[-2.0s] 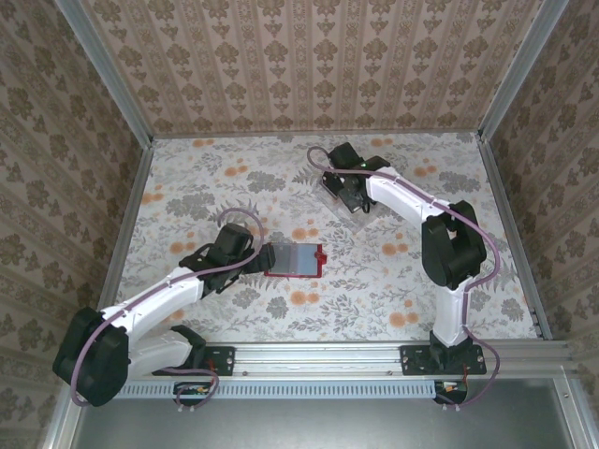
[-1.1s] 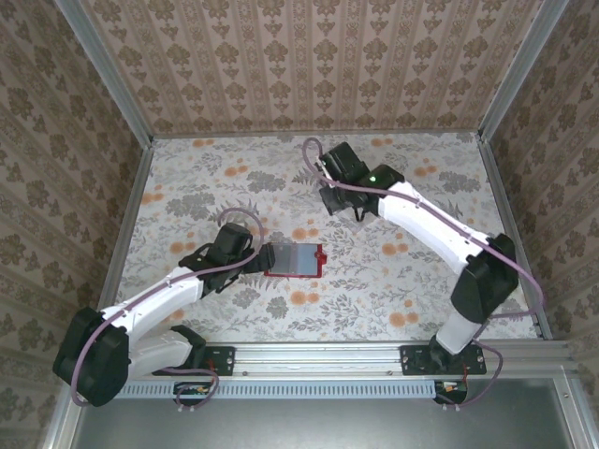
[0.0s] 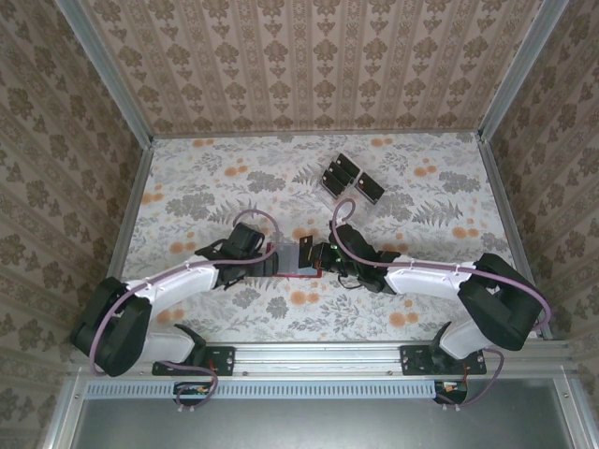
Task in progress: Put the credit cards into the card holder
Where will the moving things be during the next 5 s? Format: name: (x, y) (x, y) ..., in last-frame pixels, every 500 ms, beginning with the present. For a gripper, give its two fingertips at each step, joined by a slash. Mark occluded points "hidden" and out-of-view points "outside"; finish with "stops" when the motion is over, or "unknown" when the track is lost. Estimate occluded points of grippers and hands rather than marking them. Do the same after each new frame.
black credit card: (305, 252) (305, 251) (303, 251) (301, 252) (299, 253) (297, 254) (298, 257) (298, 259) stops
robot's right gripper: (312, 253)/(312, 253) (312, 252)/(312, 252) (311, 253)/(311, 253) (307, 253)/(307, 253) (307, 255)/(307, 255) (304, 256)/(304, 256) (306, 259)/(306, 259) (306, 261)/(306, 261) (305, 265)/(305, 265) stops

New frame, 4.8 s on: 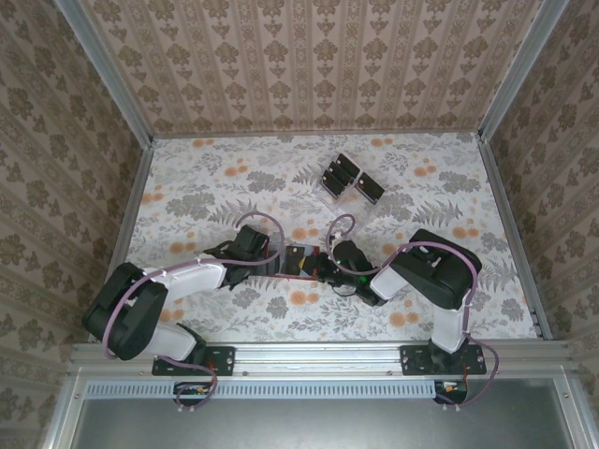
robot's left gripper: (240, 259)/(271, 260) (240, 259)/(271, 260) (240, 259)/(271, 260) (240, 259)/(271, 260) (237, 261)/(269, 261) (224, 252)/(257, 249) (211, 261)/(243, 255) (219, 265)/(251, 260) stops
robot's right gripper: (301, 264)/(301, 264) (302, 265)/(302, 265) (301, 265)/(301, 265) (297, 264)/(297, 264) (294, 261)/(300, 264) (302, 254)/(318, 258) (301, 253)/(315, 254) (296, 254)/(306, 255) (294, 254)/(304, 254) (291, 256)/(300, 257) (284, 254)/(292, 255)

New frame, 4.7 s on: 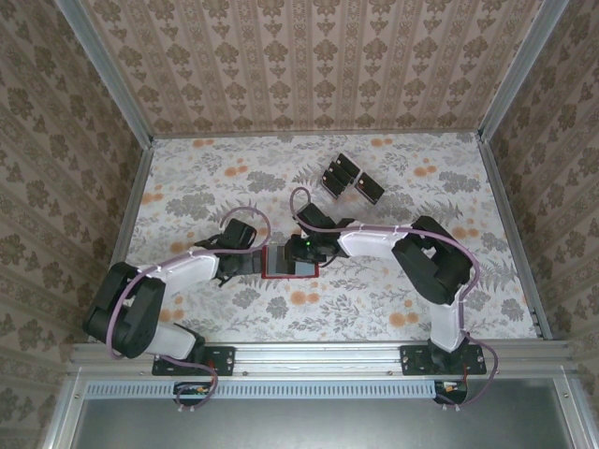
black credit card: (285, 260) (282, 260) (280, 259) (281, 259) (281, 259) (279, 259) (276, 260) stops
robot's right gripper: (288, 256)/(296, 257) (281, 253)/(289, 254) (276, 252)/(284, 253) (282, 250)/(291, 252) (283, 253)/(293, 255) (280, 256)/(290, 257) (274, 256)/(283, 257) (272, 256)/(287, 257) (282, 262)/(290, 263) (282, 262)/(288, 263) (278, 262)/(283, 263)

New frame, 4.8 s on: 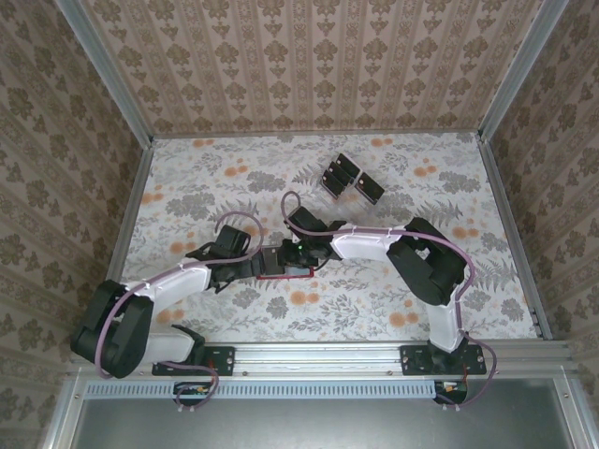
robot's left gripper: (225, 268)/(256, 263) (225, 268)/(256, 264) (225, 268)/(256, 264) (225, 268)/(256, 263) (225, 268)/(256, 264) (224, 269)/(256, 264) (225, 269)/(257, 264) (219, 261)/(250, 252) (235, 255)/(263, 246) (243, 255)/(269, 246) (248, 254)/(274, 245)
robot's right gripper: (281, 262)/(286, 263) (277, 264)/(282, 265) (279, 261)/(285, 262) (282, 264)/(289, 264) (280, 265)/(285, 265) (277, 266)/(281, 266) (274, 258)/(287, 259) (297, 249)/(315, 247) (304, 256)/(321, 253) (311, 256)/(316, 255) (315, 257)/(315, 257)

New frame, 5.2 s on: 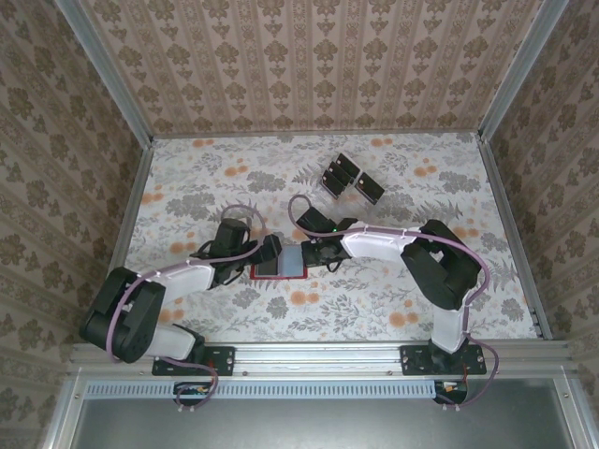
red card holder: (279, 262) (281, 261) (284, 260) (288, 260) (293, 260) stops
robot's left gripper: (250, 252)/(277, 245) (256, 253)/(282, 245) (268, 249)/(292, 242) (284, 248)/(308, 241) (292, 250)/(316, 243) (289, 248)/(313, 240) (280, 240)/(304, 231) (263, 236)/(288, 226) (252, 246)/(281, 241) (256, 247)/(284, 243) (257, 248)/(286, 246)
robot's right gripper: (314, 257)/(314, 257) (312, 257)/(312, 257) (310, 256)/(310, 256) (314, 249)/(321, 250) (322, 247)/(331, 249) (328, 256)/(329, 257) (306, 259)/(306, 259) (301, 263)/(301, 263) stops

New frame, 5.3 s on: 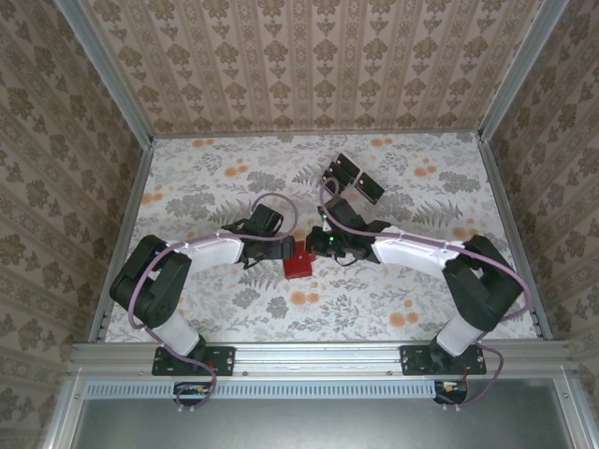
robot's right gripper: (308, 246)/(308, 246) (310, 244)/(323, 244) (310, 247)/(320, 246) (314, 247)/(317, 247) (316, 247)/(316, 247) (307, 249)/(307, 249) (301, 249)/(301, 249) (298, 254)/(298, 254) stops

